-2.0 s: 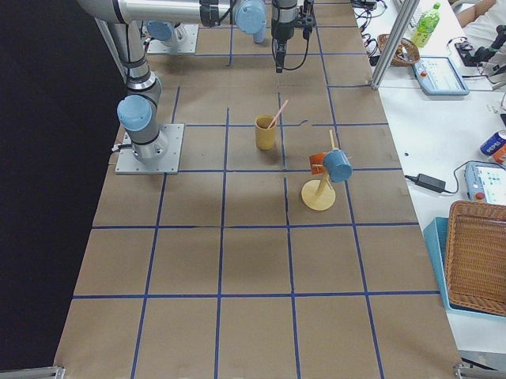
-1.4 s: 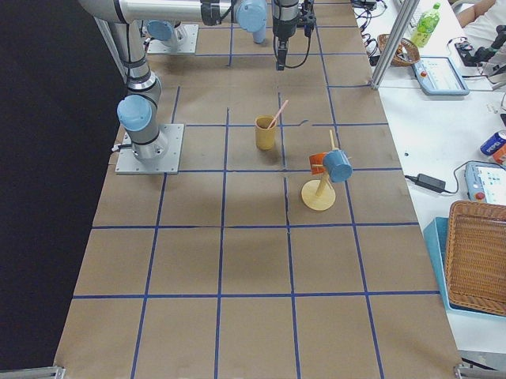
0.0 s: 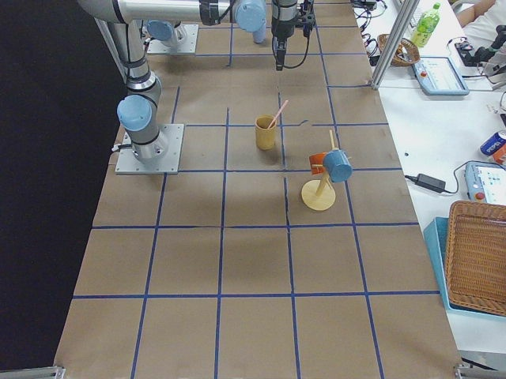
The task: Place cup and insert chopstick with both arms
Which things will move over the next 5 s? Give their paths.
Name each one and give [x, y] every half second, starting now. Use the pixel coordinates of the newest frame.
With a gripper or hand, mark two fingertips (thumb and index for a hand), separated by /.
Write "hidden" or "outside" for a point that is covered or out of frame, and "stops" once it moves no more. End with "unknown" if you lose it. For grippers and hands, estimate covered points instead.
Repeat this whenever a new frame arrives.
robot's left gripper: outside outside outside outside outside outside/[264, 0] [261, 5]/[261, 14] [260, 18]/[260, 27] [256, 28]/[256, 35] [257, 32]/[257, 33] [265, 28]/[265, 29]

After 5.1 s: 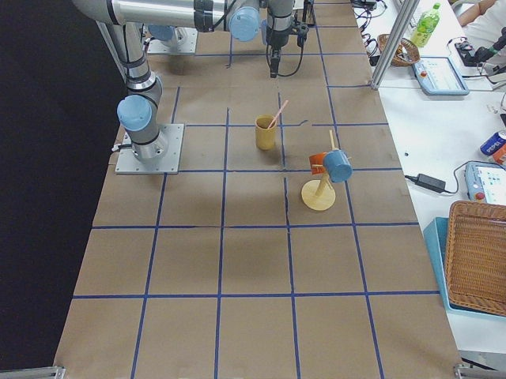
light blue cup: [269, 34] [275, 53] [281, 73] stops
pink chopstick: [274, 120] [274, 120] [274, 120] [274, 120] [274, 120] [274, 120] [274, 120] [274, 120] [274, 119] [277, 115] [283, 107]
robot's left gripper: [267, 30]/[267, 31] [277, 53]/[277, 53] [281, 72]/[281, 72] [281, 74]/[281, 75] [283, 62]/[287, 71] [285, 32]/[290, 42] [279, 7]/[281, 16] outside/[278, 2] stops
robot's right gripper: [275, 60]/[273, 77] [275, 63]/[274, 79] [273, 68]/[273, 85] [273, 69]/[273, 86] [281, 73]/[285, 89] [285, 86]/[291, 101] [280, 96]/[286, 111] [280, 99]/[285, 111] [283, 103]/[285, 109] [285, 105]/[285, 106] [293, 92]/[294, 94]

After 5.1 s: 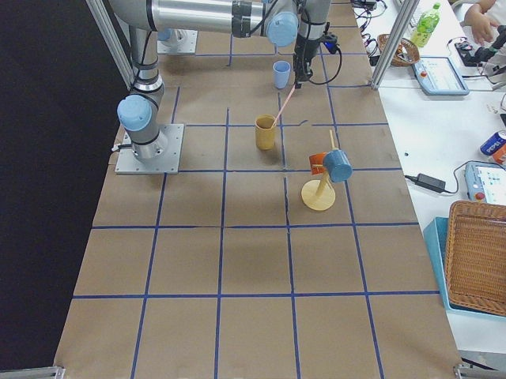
pink chopstick: [284, 106] [298, 61] [304, 39] [301, 35] [294, 44] [287, 52] [286, 56] [287, 64] [288, 69] stops
human hand: [496, 28]/[491, 40] [491, 31]/[484, 44] [488, 32]/[480, 46] [487, 32]/[479, 46] outside outside outside outside outside outside outside
robot's right gripper: [296, 87]/[297, 88] [310, 39]/[310, 41] [314, 12]/[314, 14] [303, 22]/[304, 23] [295, 29]/[295, 30] [293, 32]/[293, 34] [293, 34]/[293, 36] [292, 27]/[295, 40] [293, 31]/[297, 46] [284, 54]/[286, 70] [279, 60]/[280, 76]

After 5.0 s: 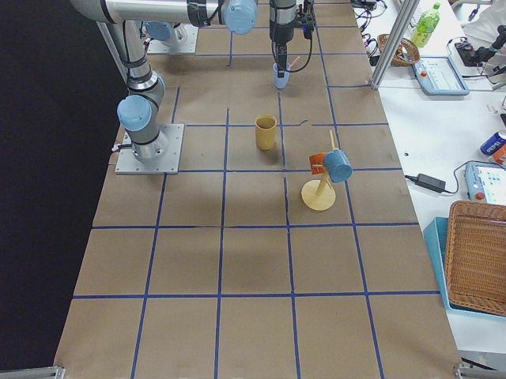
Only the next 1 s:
robot's right gripper: [279, 61]/[281, 76] [277, 54]/[277, 70] [272, 53]/[271, 69]

